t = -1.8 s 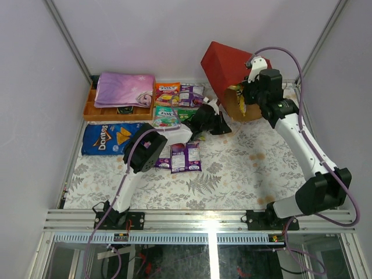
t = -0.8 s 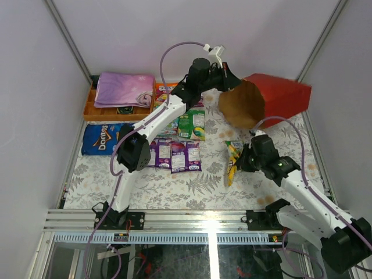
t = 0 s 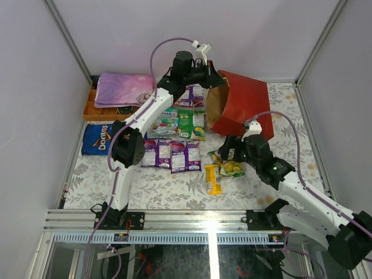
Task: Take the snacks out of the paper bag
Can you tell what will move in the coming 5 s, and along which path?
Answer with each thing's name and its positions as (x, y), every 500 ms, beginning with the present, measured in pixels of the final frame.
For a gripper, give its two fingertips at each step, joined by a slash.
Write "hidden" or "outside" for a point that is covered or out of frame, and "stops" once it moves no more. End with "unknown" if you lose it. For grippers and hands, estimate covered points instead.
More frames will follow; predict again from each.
red paper bag: (239, 105) (221, 104) (221, 105) (221, 105) (220, 103) (222, 102) (225, 100) (237, 94) (265, 84) (289, 79) (294, 83)
robot's left gripper: (225, 81)/(225, 81) (220, 75)/(220, 75) (220, 74)/(220, 74) (222, 74)/(222, 74) (220, 75)/(220, 75) (218, 75)/(218, 75) (215, 77)/(215, 77) (199, 64)/(212, 67) (174, 49)/(189, 52) (175, 62)/(189, 63) (175, 63)/(189, 63)
robot's right gripper: (219, 149)/(238, 148) (235, 124)/(256, 124) (230, 120)/(248, 118) (209, 95)/(226, 91) (215, 99)/(232, 94) (220, 100)/(236, 95) (235, 96)/(235, 96) (252, 91)/(252, 91) (287, 83)/(287, 83) (309, 96)/(309, 96) (305, 81)/(323, 93)

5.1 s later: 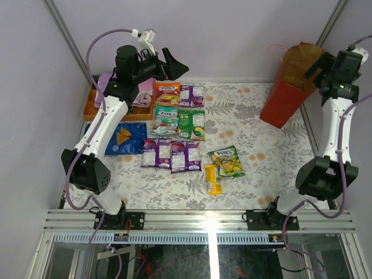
green and yellow Fox's candy packet: (227, 162) (227, 162) (227, 162) (227, 162) (227, 162) (224, 156) (224, 124) (219, 110) (219, 109) (216, 108) (221, 97)
robot's left gripper: (174, 67)/(188, 67) (156, 95)/(172, 92) (129, 105)/(148, 98) (115, 121)/(134, 112) (117, 125)/(135, 116) (127, 127)/(144, 119) (129, 124)/(147, 118) (130, 121)/(149, 116) (132, 122)/(150, 117) stops
robot's right gripper: (311, 72)/(330, 85) (237, 86)/(261, 89) (215, 134)/(233, 130) (207, 157)/(222, 150) (211, 165)/(220, 158) (218, 148)/(218, 148) (221, 110)/(221, 110) (206, 100)/(218, 90) (221, 91)/(222, 90) (214, 107)/(216, 107) (218, 95)/(219, 95)

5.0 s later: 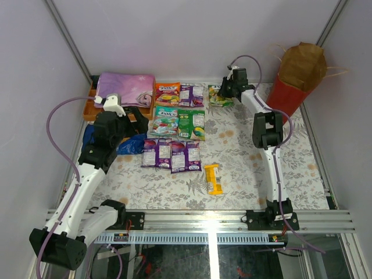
yellow snack bar: (213, 179) (213, 179) (213, 179) (213, 179) (213, 180) (218, 171) (219, 153) (215, 134) (213, 128) stops
robot's right gripper: (218, 94)/(219, 94) (221, 104)/(235, 106) (217, 167)/(230, 168) (213, 167)/(220, 167) (214, 168)/(214, 168) (220, 161)/(220, 161) (226, 140)/(226, 140) (222, 123)/(222, 123) (214, 111)/(222, 115) (219, 77)/(233, 80) (222, 100)/(237, 101)

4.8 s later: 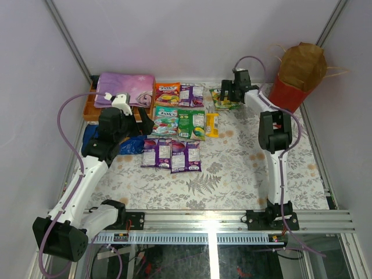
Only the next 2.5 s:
green and yellow Fox's candy packet: (225, 99) (222, 98) (219, 97) stops
robot's left gripper: (136, 123)/(155, 123) (137, 124)/(156, 123) (138, 124)/(156, 123) (138, 124)/(157, 123) (137, 113)/(156, 112) (133, 117)/(153, 116)
robot's right gripper: (221, 98)/(237, 99) (222, 99)/(235, 102) (214, 97)/(228, 100) (218, 82)/(234, 85) (232, 107)/(248, 110) (239, 135)/(255, 140)

